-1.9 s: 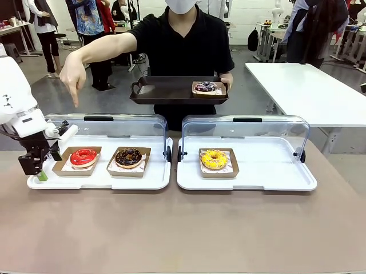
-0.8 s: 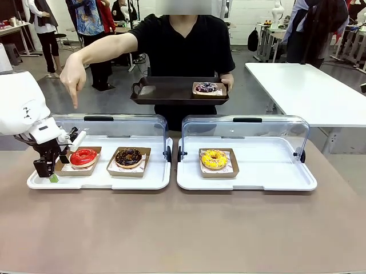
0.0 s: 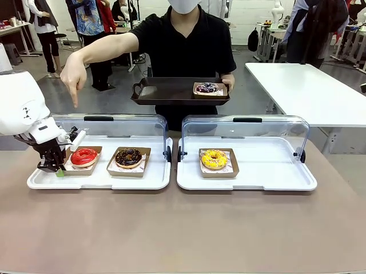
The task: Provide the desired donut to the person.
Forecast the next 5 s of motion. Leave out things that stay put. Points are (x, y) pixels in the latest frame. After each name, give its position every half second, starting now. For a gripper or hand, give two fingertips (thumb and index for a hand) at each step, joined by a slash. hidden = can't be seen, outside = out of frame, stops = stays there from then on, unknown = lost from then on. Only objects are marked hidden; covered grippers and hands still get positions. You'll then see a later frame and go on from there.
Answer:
red glazed donut in paper box: (79, 160) (79, 159) (71, 161) (53, 138) (50, 115) (50, 115) (51, 114) (54, 106) (86, 96) (126, 86) (142, 86)
dark serving tray: (181, 91) (181, 91) (182, 92) (179, 93) (179, 92) (176, 94) (171, 103) stops
dark white-drizzled donut in paper box: (210, 90) (210, 90) (212, 91) (209, 92) (210, 91) (211, 93) (209, 103) stops
hand on the left: (78, 90)/(76, 107) (79, 87)/(75, 103) (118, 81)/(117, 87) (138, 80)/(135, 93) (139, 83)/(133, 91) (133, 84)/(125, 94) (126, 91)/(117, 103) stops
hand on the right: (222, 81)/(229, 91) (223, 81)/(229, 91) (224, 82)/(230, 92) (222, 83)/(228, 93) (223, 81)/(230, 92) (225, 82)/(232, 94) (226, 90)/(233, 102) stops
robot's left gripper: (60, 177)/(63, 172) (62, 173)/(62, 172) (49, 171)/(49, 171) (22, 149)/(22, 148) (19, 124)/(20, 124) (20, 125)/(20, 124) (20, 125)/(20, 124) (20, 123)/(20, 123) (48, 81)/(48, 80) (109, 86)/(109, 85) (127, 92)/(127, 92)

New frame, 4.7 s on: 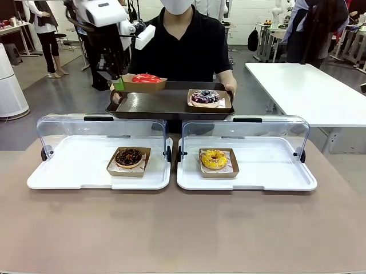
red glazed donut in paper box: (142, 82) (142, 89) (141, 96) (141, 99) (140, 100) (139, 101) (140, 97) (147, 93) (170, 89) (209, 85) (249, 83)
dark serving tray: (171, 101) (170, 102) (170, 102) (169, 103) (168, 103) (167, 103) (168, 99) (174, 95) (195, 91) (226, 85) (253, 80)
dark white-drizzled donut in paper box: (209, 100) (208, 101) (207, 102) (207, 102) (206, 102) (205, 102) (205, 98) (208, 93) (225, 87) (251, 79) (268, 72)
hand on the left: (124, 90)/(117, 101) (123, 91)/(116, 102) (123, 91)/(116, 102) (122, 91)/(115, 103) (120, 92)/(114, 103) (119, 92)/(113, 104) (119, 89)/(115, 100) (126, 86)/(122, 97) (147, 84)/(147, 94) (183, 83)/(188, 92) (226, 84)/(233, 91)
hand on the right: (226, 88)/(233, 99) (225, 89)/(232, 100) (224, 89)/(230, 101) (223, 90)/(229, 101) (222, 90)/(228, 101) (220, 91)/(226, 102) (220, 87)/(226, 98) (222, 83)/(228, 92) (228, 77)/(235, 84) (235, 71)/(244, 76) (247, 65)/(254, 68)
robot's left gripper: (121, 89)/(121, 88) (128, 97)/(129, 96) (123, 104)/(129, 96) (123, 102)/(132, 91) (123, 102)/(132, 91) (111, 96)/(124, 84) (16, 112)/(42, 94) (7, 139)/(29, 119) (8, 139)/(30, 119) (9, 138)/(29, 118) outside/(12, 104)

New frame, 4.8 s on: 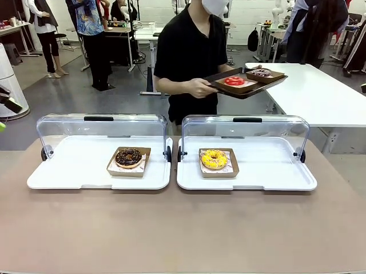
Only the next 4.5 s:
red glazed donut in paper box: (235, 84) (269, 81) (299, 83) (312, 89) (322, 94) (325, 99) stops
dark serving tray: (245, 82) (265, 78) (289, 81) (303, 85) (312, 90) (316, 96) stops
dark white-drizzled donut in paper box: (265, 75) (272, 68) (287, 72) (299, 76) (307, 81) (310, 87) stops
hand on the left: (209, 84)/(217, 91) (250, 84)/(257, 90) (287, 88)/(296, 94) (305, 94)/(312, 99) (318, 99)/(323, 104) (323, 103)/(327, 109) (321, 103)/(324, 109) stops
hand on the right: (241, 68)/(249, 73) (257, 61)/(261, 62) (266, 67)/(271, 64) (276, 72)/(282, 70) (284, 77)/(291, 75) (290, 82)/(295, 81) stops
robot's left gripper: (4, 130)/(21, 112) outside/(7, 107) outside/(5, 117) outside/(2, 107) stops

